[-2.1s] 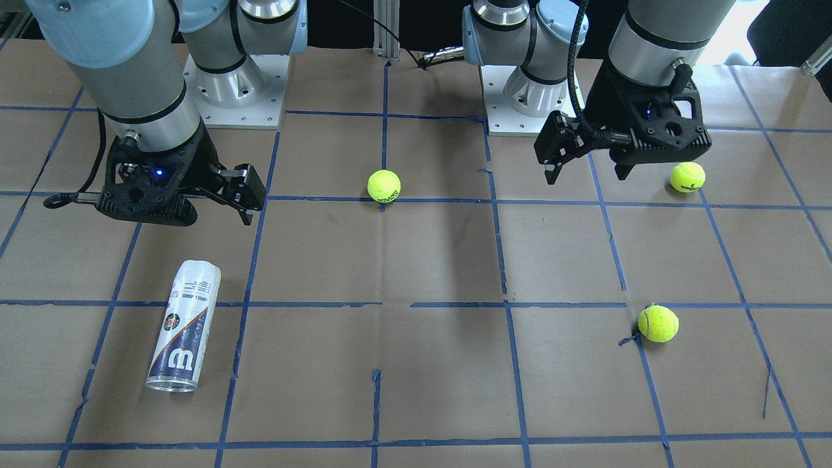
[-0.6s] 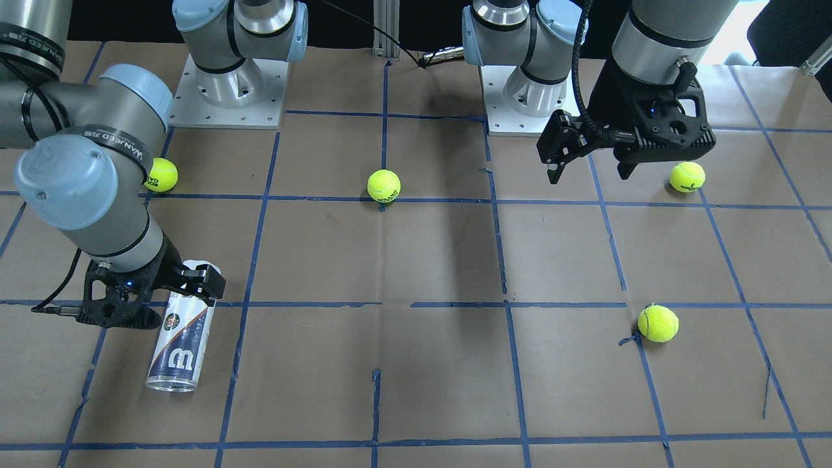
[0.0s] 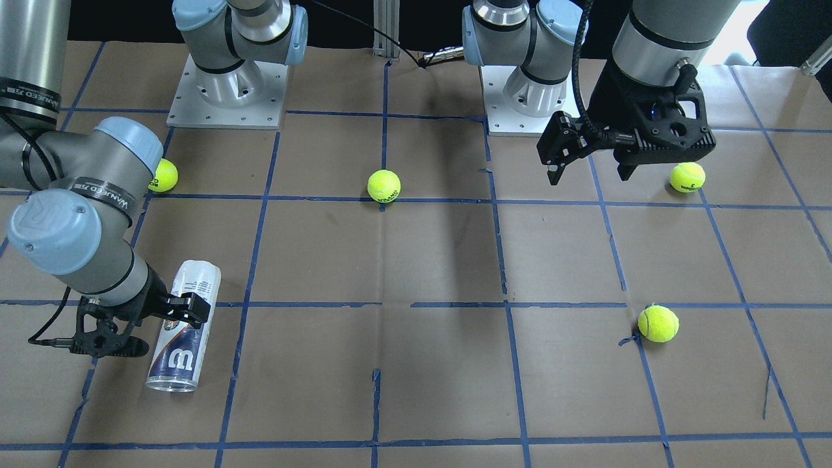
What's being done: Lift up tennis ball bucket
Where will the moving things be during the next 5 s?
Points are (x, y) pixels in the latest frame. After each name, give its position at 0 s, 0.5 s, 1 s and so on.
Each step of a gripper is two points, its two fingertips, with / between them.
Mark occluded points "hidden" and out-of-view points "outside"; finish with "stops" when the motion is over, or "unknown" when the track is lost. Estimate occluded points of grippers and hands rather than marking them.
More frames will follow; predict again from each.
clear tennis ball can with white and blue label: (185, 325) (186, 325) (187, 326) (187, 327) (185, 330) (219, 340) (258, 351) (301, 365) (348, 381) (361, 386) (361, 384)
robot's right gripper: (198, 324)/(144, 321) (202, 333)/(150, 330) (209, 339)/(159, 336) (212, 343)/(165, 340) (204, 346)/(169, 344) (212, 350)/(172, 348) (281, 348)/(237, 358) (343, 355)/(312, 388) (386, 368)/(374, 409) (387, 371)/(382, 412) (381, 363)/(380, 401)

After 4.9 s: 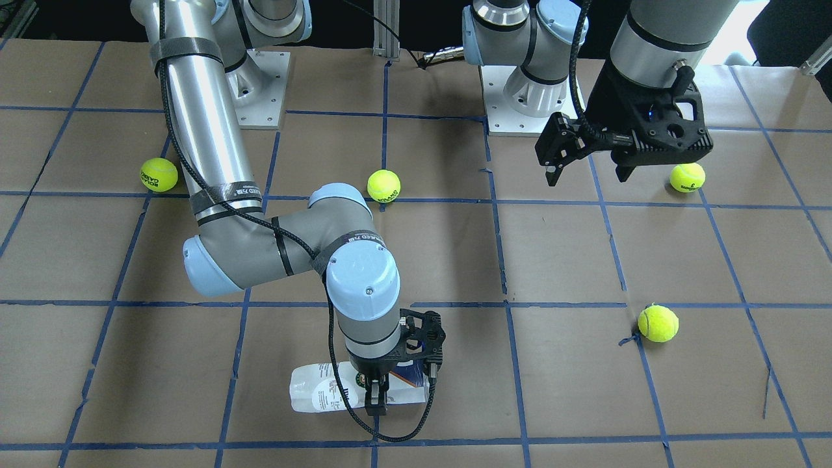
clear tennis ball can with white and blue label: (361, 386) (361, 379) (360, 384) (360, 385) (360, 385) (360, 385) (359, 385) (347, 385) (344, 381) (360, 379) (394, 381)
robot's left gripper: (617, 178)/(552, 182) (622, 183)/(557, 187) (578, 207)/(520, 206) (542, 275)/(488, 272) (495, 340)/(449, 336) (469, 373)/(427, 368) (440, 380)/(404, 375) (414, 372)/(386, 367) (393, 365)/(389, 364) (389, 352)/(386, 352) (414, 346)/(411, 346)
robot's right gripper: (382, 365)/(381, 404) (381, 358)/(379, 398) (383, 353)/(380, 404) (358, 343)/(342, 399) (252, 295)/(193, 342) (230, 242)/(163, 262) (234, 233)/(168, 236) (206, 228)/(136, 225) (239, 212)/(169, 212) (241, 216)/(172, 218) (217, 220)/(148, 220)

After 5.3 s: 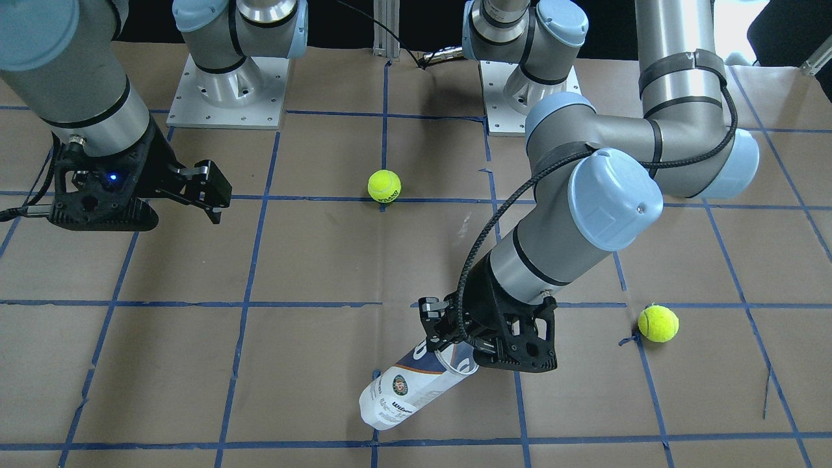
clear tennis ball can with white and blue label: (416, 382) (445, 365) (468, 353) (465, 358) stops
robot's left gripper: (431, 347)/(428, 346) (464, 323)/(461, 322) (471, 317)/(468, 316) (467, 325)/(464, 325) (478, 337)/(443, 328) (497, 311)/(432, 293) (554, 233)/(483, 217) (587, 184)/(518, 174) (596, 166)/(531, 163) (607, 155)/(543, 154) (605, 154)/(542, 154)

